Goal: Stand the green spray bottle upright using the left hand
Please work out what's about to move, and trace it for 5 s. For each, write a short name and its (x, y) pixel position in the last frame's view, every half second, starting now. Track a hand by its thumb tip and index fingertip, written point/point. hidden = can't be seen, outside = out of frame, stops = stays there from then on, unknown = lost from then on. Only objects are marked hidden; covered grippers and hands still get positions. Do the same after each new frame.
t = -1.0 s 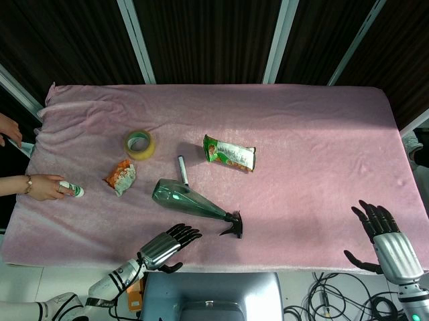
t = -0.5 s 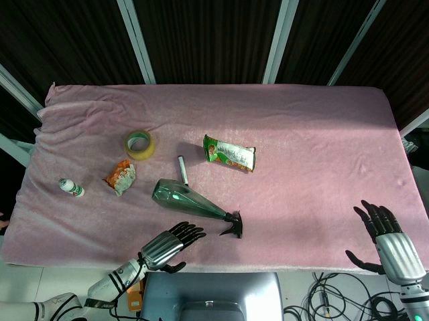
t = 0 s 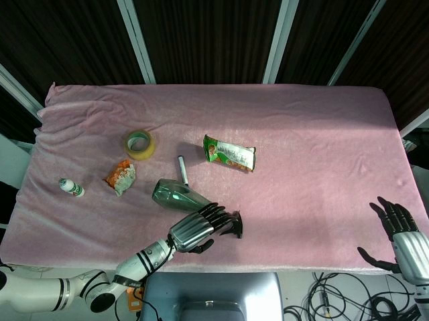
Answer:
green spray bottle: (194, 204) (194, 204) (192, 205) (189, 199) (185, 191) (157, 181) (155, 191) (155, 192) (153, 191) (150, 189) (145, 189)
left robot hand: (213, 240)/(233, 218) (214, 225)/(233, 205) (206, 221)/(221, 207) (206, 215)/(221, 199) (198, 200)/(204, 180) (161, 181)/(158, 161) (161, 195)/(159, 175) (161, 197)/(159, 177) (160, 195)/(158, 175) (155, 192)/(149, 163) (151, 190)/(139, 156)
right robot hand: (358, 247)/(370, 203) (364, 245)/(377, 201) (367, 246)/(382, 201) (367, 247)/(382, 201) (359, 248)/(371, 203) (357, 249)/(368, 204) (356, 249)/(367, 205) stops

